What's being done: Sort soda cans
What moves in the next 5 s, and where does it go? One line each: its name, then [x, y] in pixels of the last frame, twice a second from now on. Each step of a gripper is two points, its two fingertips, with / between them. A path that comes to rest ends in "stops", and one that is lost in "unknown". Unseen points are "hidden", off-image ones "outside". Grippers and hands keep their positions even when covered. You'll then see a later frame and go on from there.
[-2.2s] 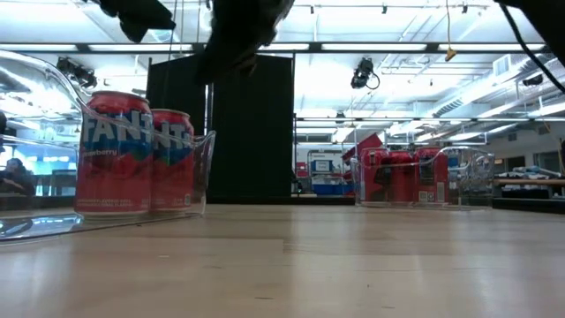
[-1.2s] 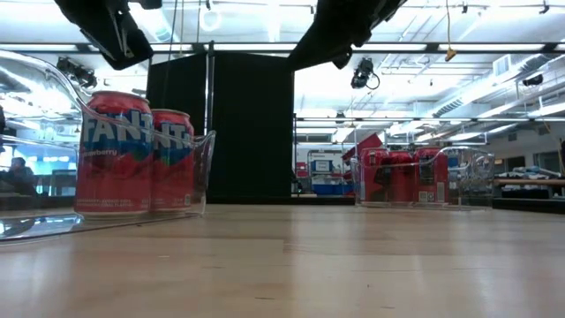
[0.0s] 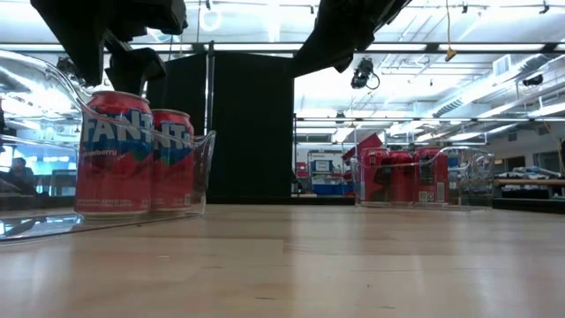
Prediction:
red Fanta can: [114, 155] [112, 155] [115, 153] [109, 154] [105, 155] [105, 155] [104, 155] [103, 155] [83, 156] [69, 153] [61, 158]
red Fanta can: [164, 162] [164, 162] [171, 162] [172, 162] [172, 162] [172, 162] [172, 162] [172, 162] [163, 162] [159, 162] [148, 162]
clear plastic bin: [93, 157] [93, 157] [93, 157] [93, 157] [93, 157] [93, 157] [92, 157] [91, 157] [89, 163] [88, 166] [85, 170]
robot's left gripper: [131, 114]/[95, 86] [125, 126]/[93, 108] [110, 118]/[89, 108] [108, 116]/[90, 107] [106, 89]/[84, 75] [129, 92]/[93, 68] [128, 120]/[84, 102] [129, 132]/[84, 118] [108, 132]/[65, 123] [93, 124]/[50, 117] [87, 130]/[45, 127]

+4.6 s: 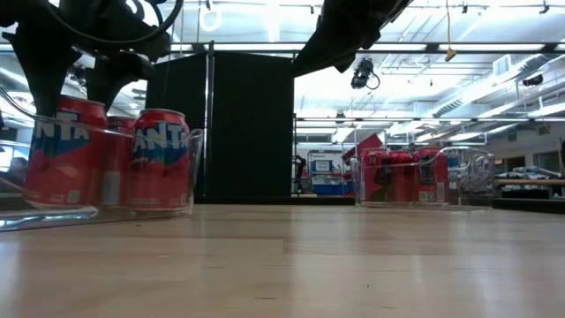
red Fanta can: [159, 162] [145, 162] stops
robot's left gripper: [94, 124]/[51, 118] [85, 130]/[42, 128] [82, 125]/[32, 126] [89, 117]/[43, 120] [146, 89]/[123, 78] [220, 62]/[217, 59] outside [247, 6]/[246, 5] [248, 15]/[247, 15] [249, 21]/[248, 20] [247, 26]/[247, 25]
robot's right gripper: [294, 71]/[294, 71] [296, 73]/[296, 73] [296, 73]/[296, 73] [296, 73]/[296, 73] [301, 92]/[301, 92] [297, 101]/[297, 102] [376, 38]/[376, 38] outside outside outside outside

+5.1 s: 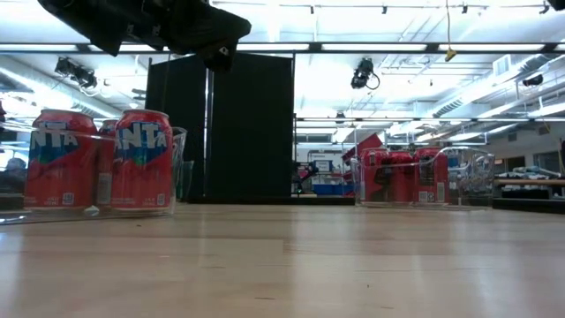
red Coca-Cola can: hidden hidden hidden hidden [406, 123] [403, 158] [401, 170] [403, 175] stops
robot's left gripper: [247, 26]/[246, 25] [247, 26]/[246, 25] [248, 27]/[247, 26] [249, 28]/[248, 27] [250, 29]/[249, 28] [250, 31]/[249, 31] [250, 32]/[249, 31] [248, 36]/[247, 36] [248, 36]/[248, 35] [251, 42]/[251, 41] [252, 41]/[252, 40]
robot's right gripper: outside outside outside [443, 74]/[447, 81] [402, 102]/[415, 107] [392, 137]/[405, 139] [386, 152]/[399, 152] [384, 157]/[396, 157] [393, 139]/[403, 139] [420, 58]/[416, 75] outside

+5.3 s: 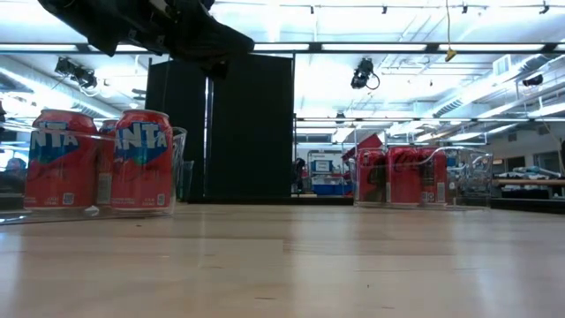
red Fanta can: hidden hidden hidden hidden hidden hidden hidden [484, 148] [370, 125] [291, 87] [286, 78]
robot's left gripper: [252, 44]/[251, 43] [250, 47]/[250, 46] [252, 50]/[251, 49] [251, 52]/[251, 51] [249, 58]/[248, 57] [248, 60]/[247, 60] [238, 62]/[238, 62] [201, 44]/[200, 43] [192, 29]/[192, 29] [183, 15]/[183, 14] [180, 10]/[179, 10]
robot's right gripper: outside outside outside outside outside outside outside [462, 112]/[450, 131] [359, 113]/[360, 131] [303, 41]/[306, 64] [285, 36]/[289, 55]

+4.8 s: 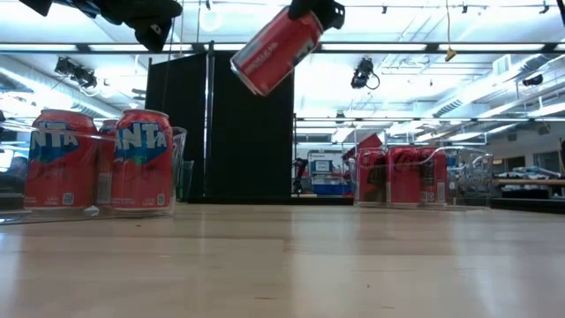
red Fanta can: [277, 49] [300, 122] [328, 151] [306, 160] [284, 163] stops
robot's left gripper: [180, 10]/[179, 9] [178, 11]/[178, 11] [177, 14]/[176, 13] [176, 17]/[175, 16] [175, 18]/[174, 17] [172, 22]/[172, 21] stops
robot's right gripper: [293, 17]/[297, 41] [314, 83]/[313, 98] [342, 112]/[335, 126] [321, 122]/[317, 135] [315, 119]/[308, 137] [382, 61]/[365, 80] [561, 7]/[558, 9] outside outside stops

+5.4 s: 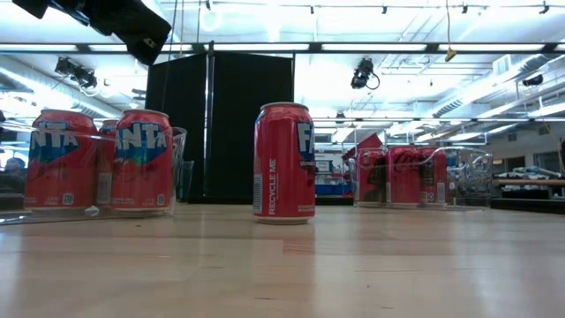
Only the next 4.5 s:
green Sprite can: hidden hidden hidden hidden hidden [518, 192] [502, 192] [486, 192] [478, 193] [500, 192]
robot's left gripper: [168, 28]/[168, 28] [167, 27]/[166, 26] [167, 27]/[166, 26] [165, 29]/[165, 28] [165, 30]/[164, 29] [164, 31]/[164, 30] [157, 43]/[156, 42] [157, 41]/[156, 40] [157, 41]/[156, 40] [153, 49]/[152, 48]
robot's right gripper: outside outside outside outside outside [525, 89]/[540, 114] [390, 131]/[397, 146] [431, 148]/[434, 151] [402, 101]/[424, 129] [425, 178]/[452, 184]

